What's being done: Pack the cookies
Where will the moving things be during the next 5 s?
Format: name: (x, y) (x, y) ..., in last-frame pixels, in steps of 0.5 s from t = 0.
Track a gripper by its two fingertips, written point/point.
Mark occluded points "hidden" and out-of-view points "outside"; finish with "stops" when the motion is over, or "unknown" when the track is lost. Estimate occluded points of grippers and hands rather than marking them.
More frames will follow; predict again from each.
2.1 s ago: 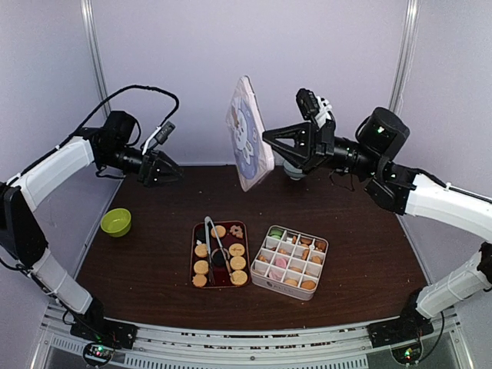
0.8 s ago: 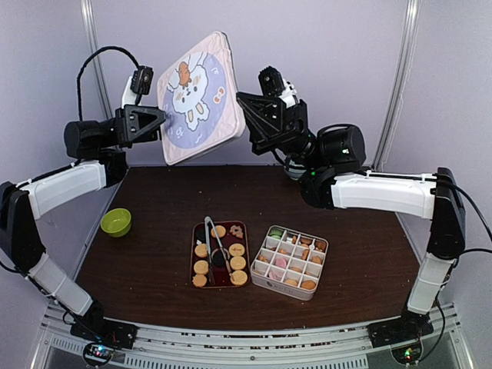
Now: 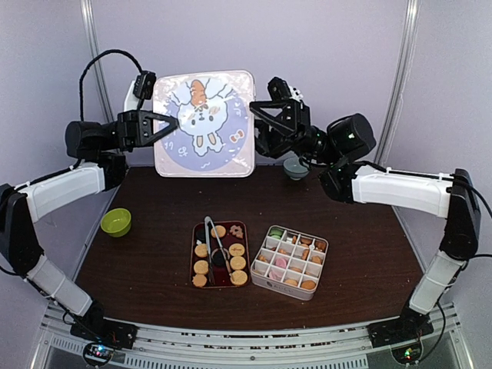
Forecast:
pink bunny tin lid: (204, 124) (216, 142) (246, 181) (284, 232) (289, 254) (295, 259) (295, 263) (291, 263) (289, 262) stops
robot's left gripper: (179, 122)/(177, 122) (193, 135)/(191, 134) (207, 158)/(209, 155) (219, 200)/(226, 211) (235, 229)/(239, 247) (245, 238)/(247, 257) (249, 240)/(251, 259) (255, 244)/(257, 262) (262, 233)/(266, 250) (267, 224)/(272, 242) (270, 222)/(276, 239)
robot's right gripper: (251, 106)/(235, 123) (237, 153)/(235, 161) (264, 194)/(264, 197) (300, 242)/(300, 245) (305, 251)/(307, 260) (311, 254)/(320, 265) (317, 266)/(333, 273) (314, 272)/(329, 276) (309, 270)/(323, 273) (307, 269)/(321, 273) (307, 265)/(322, 269)

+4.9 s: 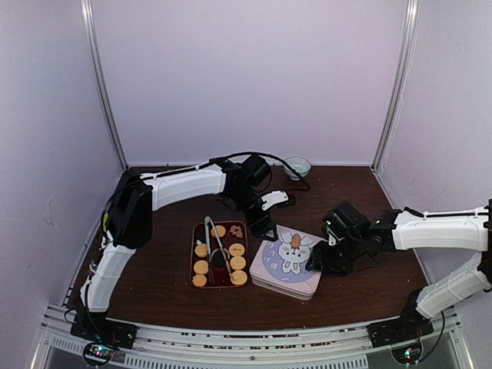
robot's left gripper: (269, 223)/(275, 240) (264, 222)/(272, 241) (253, 229)/(255, 250) (245, 249)/(244, 274) (247, 239)/(251, 267) (238, 236)/(242, 265) (269, 247)/(256, 282) (293, 248)/(279, 281) (297, 254)/(283, 286) (298, 250)/(286, 283) (290, 258)/(280, 290)
robot's right gripper: (307, 267)/(321, 271) (314, 255)/(329, 259) (313, 248)/(326, 253) (311, 227)/(328, 232) (307, 218)/(325, 218) (311, 223)/(326, 222) (306, 227)/(319, 227) (300, 228)/(310, 229) (301, 233)/(309, 234) stops

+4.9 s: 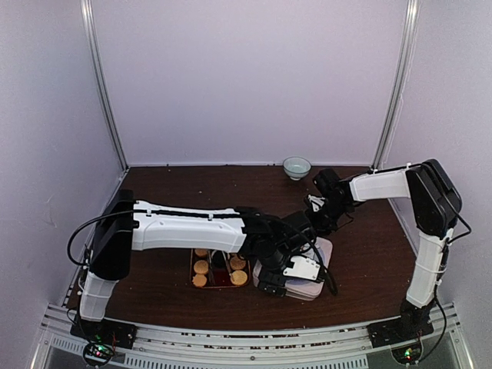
robot's left gripper: (292, 258)/(281, 291) (288, 255)/(281, 288) (288, 256)/(283, 289) (284, 251)/(281, 284) (283, 251)/(281, 283) (279, 242)/(278, 276) (244, 234)/(245, 266) (226, 226)/(233, 252) (210, 226)/(218, 250) (196, 211)/(205, 233) (191, 209)/(202, 230)
robot's right gripper: (302, 236)/(308, 236) (314, 203)/(330, 206) (321, 228)/(331, 230) (325, 233)/(329, 233) (316, 235)/(317, 236) (312, 232)/(317, 234) (314, 207)/(328, 211) (279, 232)/(290, 233) (246, 248)/(255, 248) (241, 220)/(257, 222) (306, 232)/(321, 233)

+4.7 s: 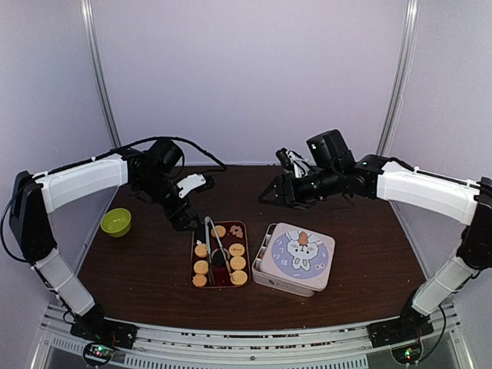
pink bunny tin lid: (298, 255) (298, 255) (298, 255) (297, 255) (291, 253) (288, 253) stops
robot's left gripper: (190, 208)/(200, 229) (196, 209)/(206, 229) (203, 211)/(212, 231) (205, 211)/(214, 231) (208, 212)/(216, 232) (243, 215)/(251, 234) (260, 226)/(271, 245) (259, 226)/(269, 244) (246, 213)/(258, 232) (247, 219)/(256, 241) (259, 226)/(267, 247)
robot's right gripper: (260, 200)/(274, 203) (327, 249)/(346, 250) (320, 262)/(339, 264) (311, 261)/(329, 263) (305, 260)/(322, 263) (302, 261)/(320, 265) (302, 261)/(320, 265) (302, 261)/(320, 265) (300, 254)/(323, 258) (308, 256)/(332, 259) (311, 253)/(329, 257)

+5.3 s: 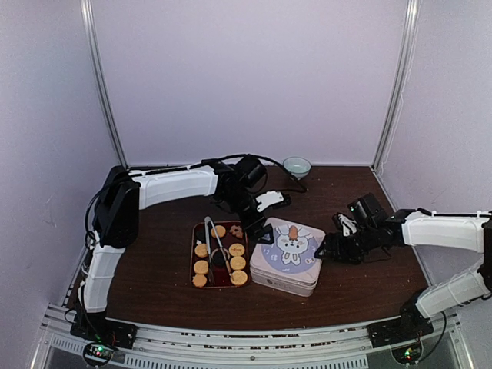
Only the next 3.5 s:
robot's left gripper: (264, 222)/(272, 243) (266, 228)/(274, 248) (262, 235)/(269, 256) (259, 233)/(266, 256) (224, 194)/(236, 217) (119, 190)/(141, 200) (114, 200)/(138, 207) (109, 195)/(135, 201)
robot's right gripper: (315, 255)/(333, 260) (312, 249)/(331, 256) (313, 259)/(328, 264) (318, 256)/(337, 261) (338, 207)/(366, 212) (384, 208)/(414, 215) (397, 201)/(424, 214) (376, 199)/(402, 204)

